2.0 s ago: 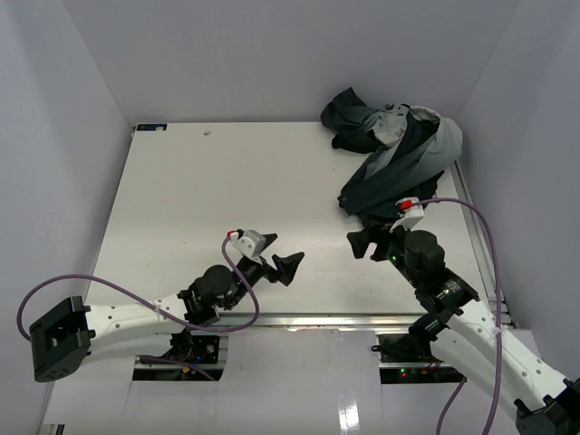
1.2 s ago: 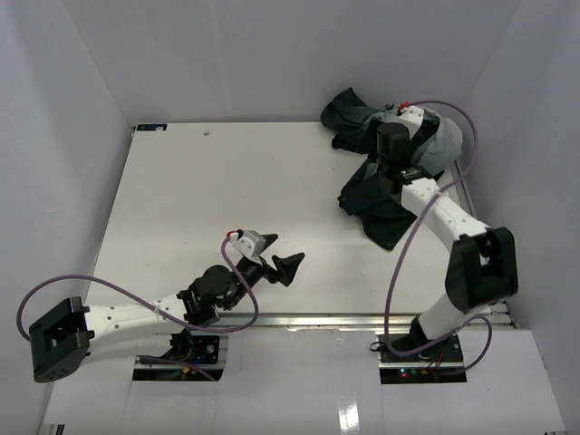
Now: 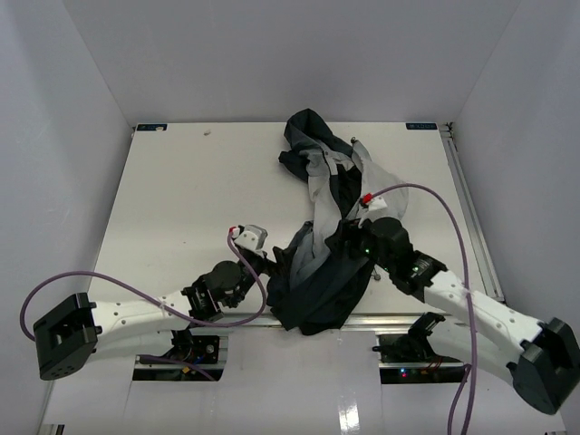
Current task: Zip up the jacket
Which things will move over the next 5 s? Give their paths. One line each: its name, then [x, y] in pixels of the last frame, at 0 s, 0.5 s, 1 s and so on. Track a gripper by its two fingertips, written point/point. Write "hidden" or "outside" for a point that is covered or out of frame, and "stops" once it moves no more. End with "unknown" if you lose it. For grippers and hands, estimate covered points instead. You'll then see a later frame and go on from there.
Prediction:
black and grey hooded jacket: [333, 224] [333, 224] [333, 224] [333, 224] [330, 213] [325, 210] [320, 207] [324, 203] stops
robot's left gripper: [268, 232]/[295, 244] [287, 239]/[310, 256] [308, 253]/[319, 264] [317, 257]/[318, 258] [291, 238]/[291, 238] [262, 230]/[262, 230] [252, 227]/[274, 227] [244, 226]/[266, 226] [250, 228]/[272, 229] [242, 225]/[265, 225] [240, 225]/[263, 224]
robot's right gripper: [325, 240]/[346, 235] [335, 232]/[356, 230] [341, 231]/[362, 230] [348, 242]/[369, 246] [332, 193]/[332, 193] [339, 162]/[341, 161] [321, 163]/[339, 161] [310, 245]/[323, 243] [338, 252]/[351, 253] [297, 250]/[315, 245] [286, 276]/[301, 260]

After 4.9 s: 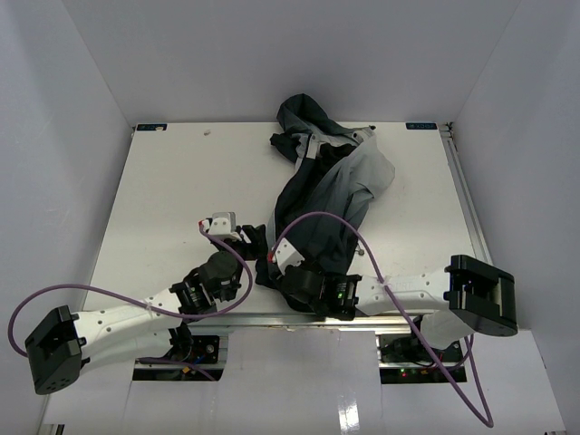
robot's left gripper: [240, 225]/[263, 224] [240, 226]/[264, 225] [245, 226]/[268, 226] [290, 236]/[309, 242] [317, 241]/[333, 246] [328, 244]/[329, 244] [326, 249]/[326, 249] [323, 251]/[323, 251] [323, 253]/[323, 253] [324, 255]/[324, 255] [323, 259]/[323, 259]
robot's right gripper: [286, 275]/[301, 260] [291, 275]/[305, 260] [321, 256]/[323, 255] [340, 259]/[340, 259] [335, 263]/[335, 263] [327, 271]/[338, 265] [325, 274]/[343, 266] [326, 258]/[348, 253] [325, 244]/[344, 240] [318, 244]/[335, 239] [323, 253]/[332, 249]

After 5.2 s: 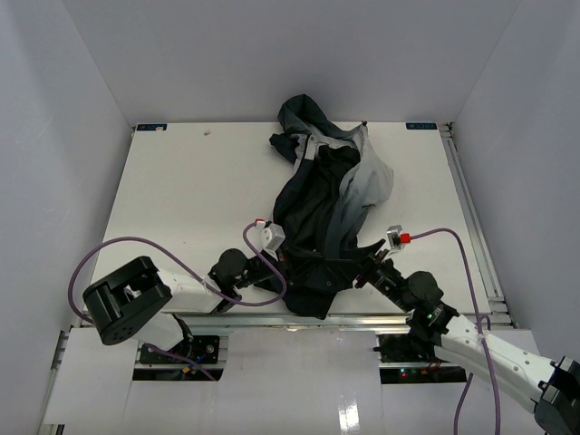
robot's left gripper: [324, 257]/[324, 257] [325, 256]/[325, 256] [325, 256]/[325, 256] [324, 256]/[324, 256] [319, 226]/[329, 238] [308, 236]/[319, 246] [316, 253]/[316, 253] [315, 241]/[321, 250] [320, 254]/[320, 254] [319, 255]/[319, 255] [311, 254]/[318, 261]
robot's right gripper: [323, 260]/[334, 251] [320, 267]/[331, 258] [318, 268]/[326, 262] [320, 265]/[320, 265] [325, 253]/[325, 253] [331, 242]/[331, 242] stops

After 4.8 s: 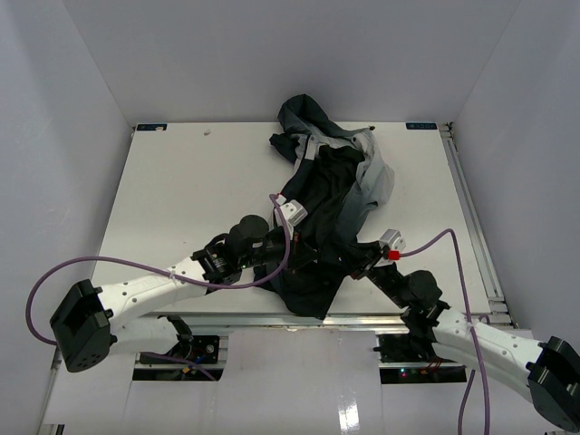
robot's left gripper: [318, 255]/[318, 255] [304, 251]/[314, 261] [306, 242]/[317, 253] [314, 249]/[323, 260] [311, 240]/[312, 240] [318, 242]/[318, 242] [317, 248]/[317, 248] [313, 253]/[313, 254] [271, 245]/[284, 248] [270, 250]/[270, 250] [269, 200]/[269, 200]
robot's right gripper: [333, 240]/[333, 240] [332, 236]/[332, 236] [330, 238]/[330, 238] [330, 241]/[330, 241] [331, 240]/[331, 240] [330, 240]/[330, 240] [330, 238]/[330, 238] [331, 234]/[331, 234] [343, 235]/[343, 234] [342, 241]/[342, 241] [340, 244]/[340, 244]

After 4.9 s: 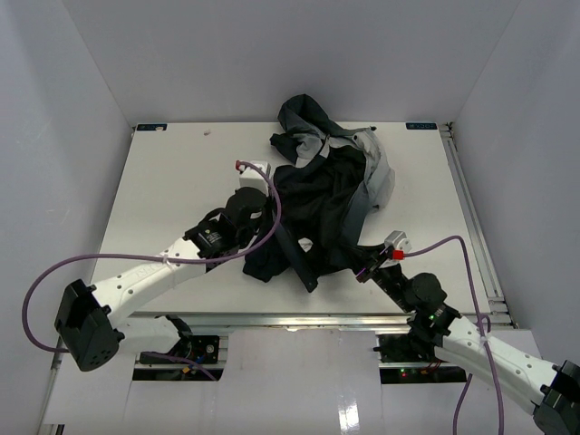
robot's left gripper: [270, 203]/[270, 203] [288, 206]/[298, 210] [259, 241]/[273, 245] [262, 279]/[273, 282] [273, 291]/[283, 296] [279, 298]/[290, 303] [283, 295]/[293, 298] [289, 286]/[289, 286] [290, 274]/[290, 274] [292, 267]/[292, 267] [289, 267]/[289, 267]
robot's right gripper: [340, 244]/[340, 244] [342, 243]/[342, 243] [340, 245]/[340, 245] [342, 244]/[342, 244] [343, 243]/[343, 243] [344, 243]/[344, 243] [344, 243]/[344, 243] [339, 245]/[339, 245] [323, 260]/[323, 260] [317, 267]/[317, 266] [314, 269]/[314, 269]

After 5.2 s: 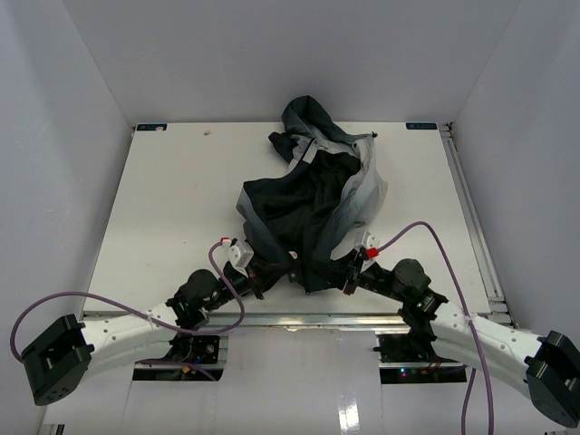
robot's left gripper: [290, 267]/[290, 267] [290, 266]/[290, 266] [289, 265]/[289, 265] [288, 264]/[288, 264] [288, 262]/[288, 262] [288, 262]/[288, 262] [289, 262]/[289, 262] [289, 260]/[289, 260] [286, 260]/[291, 266] [282, 273]/[290, 279] [275, 290]/[290, 291]
robot's right gripper: [313, 269]/[313, 269] [312, 265]/[312, 265] [311, 261]/[311, 261] [311, 260]/[311, 260] [311, 259]/[311, 259] [311, 258]/[311, 258] [311, 258]/[311, 258] [312, 256]/[312, 256] [314, 253]/[314, 253] [322, 248]/[322, 248] [327, 245]/[327, 245]

